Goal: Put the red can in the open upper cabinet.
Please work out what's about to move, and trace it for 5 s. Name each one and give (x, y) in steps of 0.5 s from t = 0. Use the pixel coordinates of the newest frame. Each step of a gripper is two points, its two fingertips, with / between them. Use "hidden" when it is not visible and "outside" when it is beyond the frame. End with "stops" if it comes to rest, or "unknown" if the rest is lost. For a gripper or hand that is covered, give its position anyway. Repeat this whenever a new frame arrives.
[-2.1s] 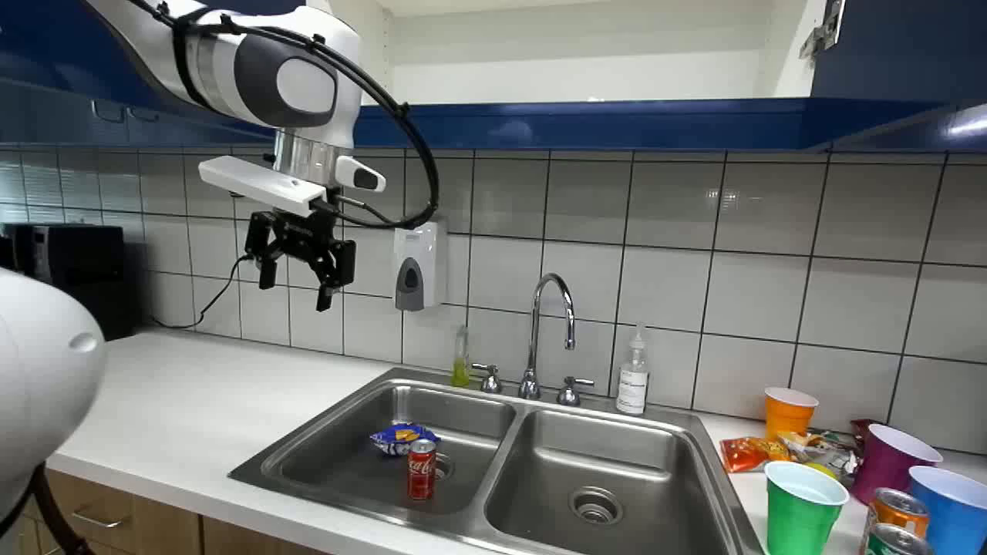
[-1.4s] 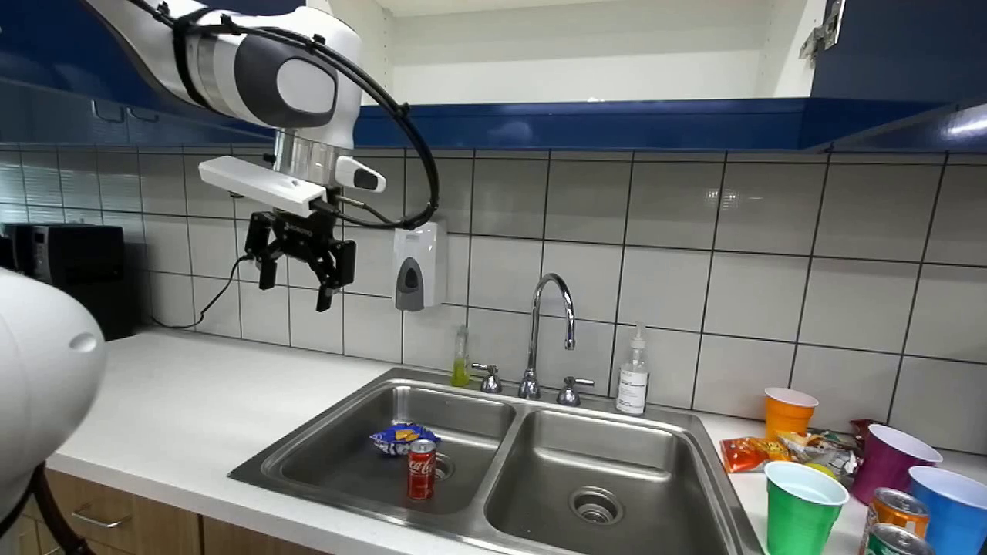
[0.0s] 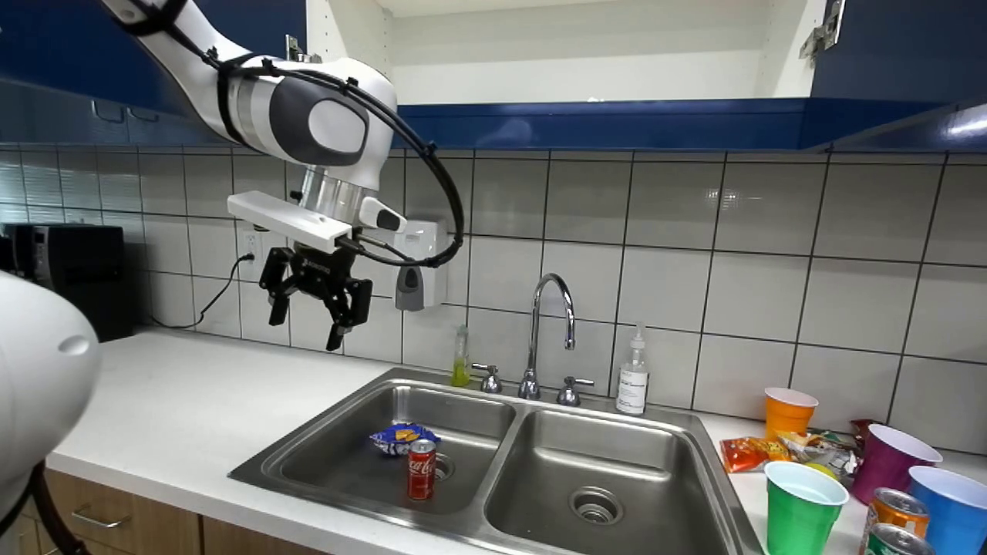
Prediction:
gripper: (334, 348)/(279, 326) (363, 381)/(307, 362) (398, 396)/(343, 382) (414, 422)/(363, 411) (416, 444)/(367, 434) (418, 464)/(371, 454) (419, 479)/(373, 470) (422, 492)/(377, 484) (429, 488)/(385, 483) (431, 483)/(389, 479) (433, 478)/(391, 475)

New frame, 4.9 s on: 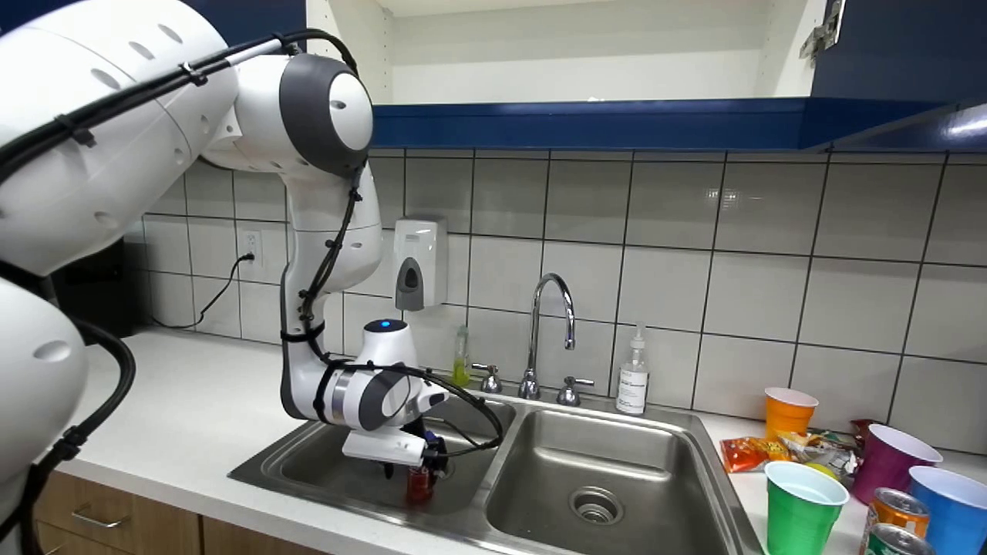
gripper: (432, 479)/(391, 476) (434, 474)/(393, 472) (435, 472)/(395, 471) (435, 469)/(396, 468) (438, 466)/(399, 466) (438, 464)/(399, 463) (438, 463)/(400, 462) (438, 464)/(400, 463) (438, 466)/(399, 465) (434, 467)/(409, 466) (434, 466)/(409, 466)

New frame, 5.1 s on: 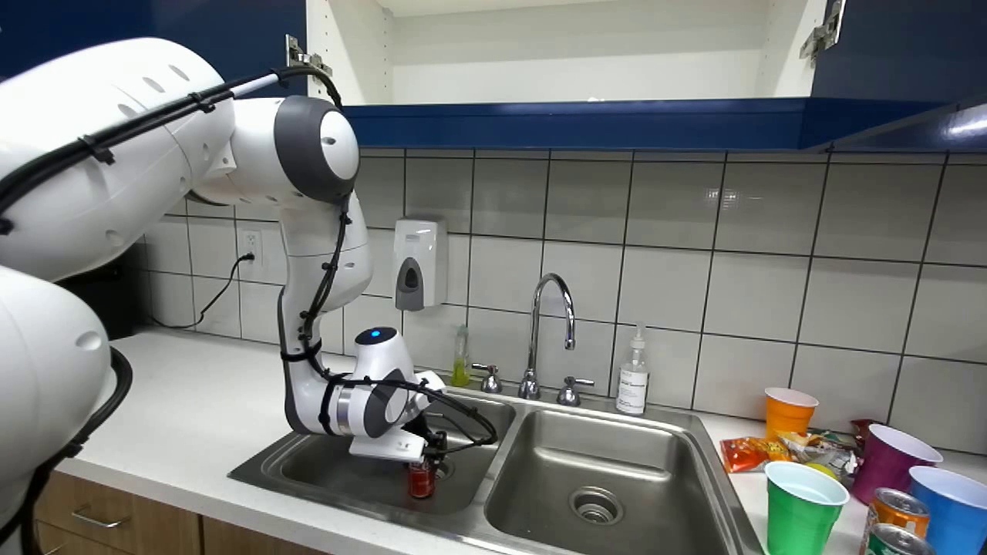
red soda can: (421, 470) (421, 470) (423, 465) (425, 457) (424, 446) (412, 436) (397, 428) (389, 416) (382, 401) (369, 387) (362, 373)
gripper: (434, 466)/(409, 466) (434, 467)/(409, 466) (435, 466)/(410, 465) (438, 458)/(413, 457) (440, 441)/(415, 440) (425, 435)/(399, 433) (411, 429)/(385, 426) (404, 418)/(377, 414) (398, 401)/(370, 398) (384, 391)/(355, 387) (378, 377)/(348, 373)

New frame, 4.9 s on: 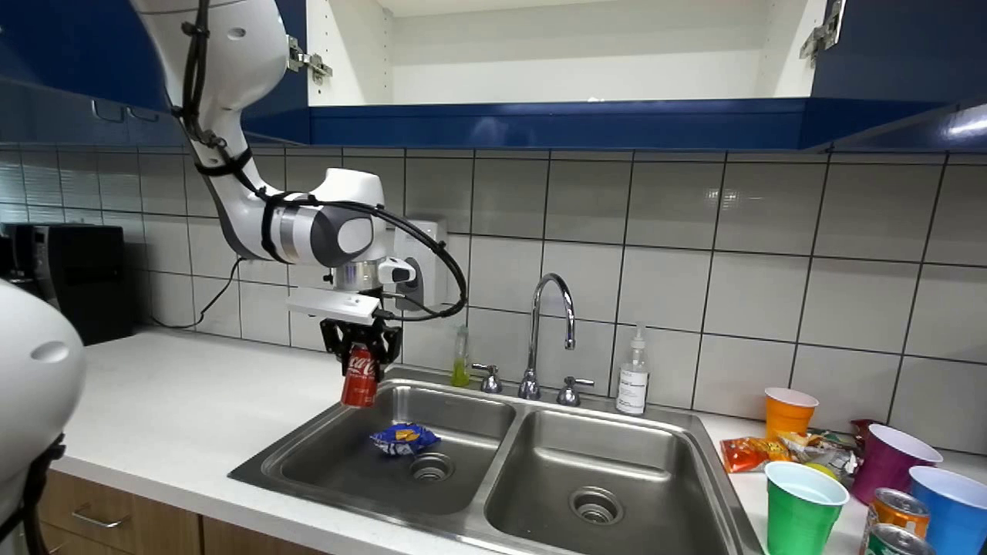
red soda can: (362, 375) (357, 359) (352, 344) (357, 324) (360, 303) (358, 281) (356, 260) (357, 242) (361, 228) (366, 215) (363, 196)
gripper: (379, 379)/(349, 375) (372, 365)/(341, 361) (370, 350)/(338, 346) (372, 332)/(340, 327) (381, 309)/(349, 305) (381, 288)/(348, 284) (377, 266)/(343, 262) (377, 249)/(343, 246) (383, 237)/(349, 234) (387, 222)/(353, 220) (384, 204)/(350, 202)

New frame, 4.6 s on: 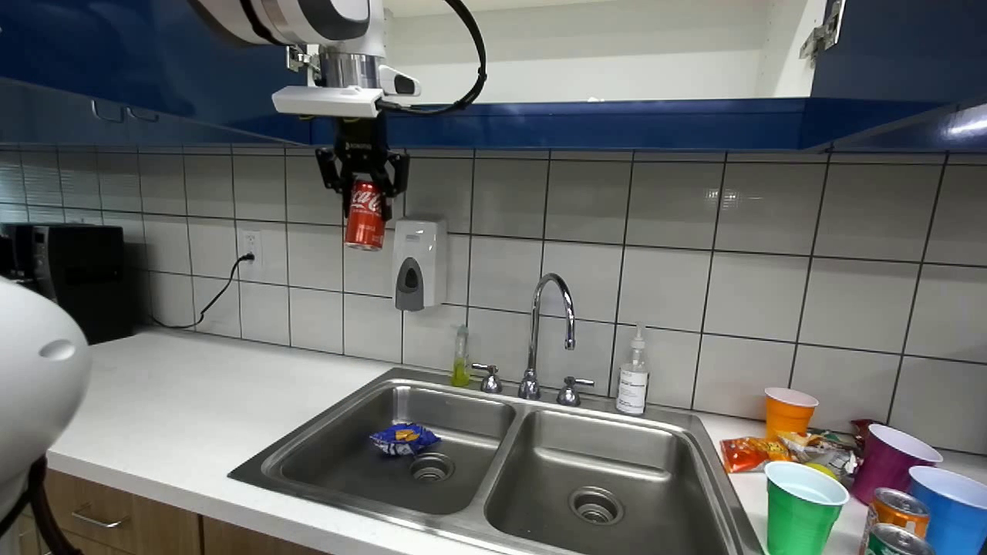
red soda can: (367, 213) (362, 192) (356, 171) (360, 145) (369, 126) (376, 115) (382, 98) (388, 84) (394, 72) (400, 62) (404, 52)
gripper: (387, 219)/(353, 217) (383, 200)/(348, 198) (379, 178)/(343, 176) (382, 152)/(346, 150) (391, 132)/(355, 132) (399, 122)/(364, 121) (403, 103)/(368, 104) (409, 88)/(374, 89) (414, 74)/(380, 76) (422, 65)/(388, 68) (424, 55)/(391, 59)

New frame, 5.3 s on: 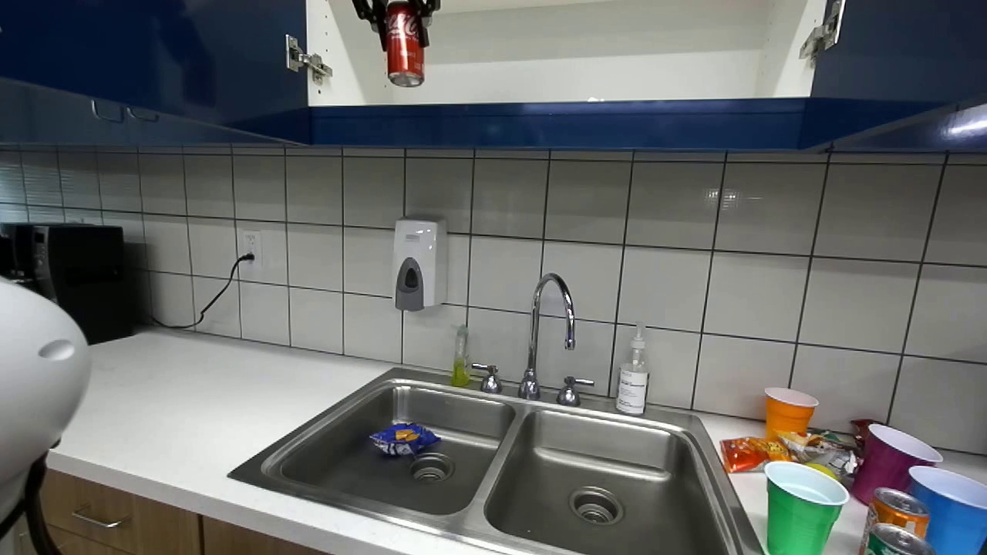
red soda can: (406, 45) (416, 35) (427, 35) (439, 43) (450, 54) (459, 60) (468, 66) (474, 73) stops
gripper: (425, 46)/(392, 51) (436, 35)/(402, 41) (445, 33)/(413, 41) (457, 43)/(426, 51) (470, 55)/(440, 62) (477, 61)/(448, 69) (487, 67)/(458, 74) (493, 76)/(464, 83) (498, 74)/(461, 82) stops

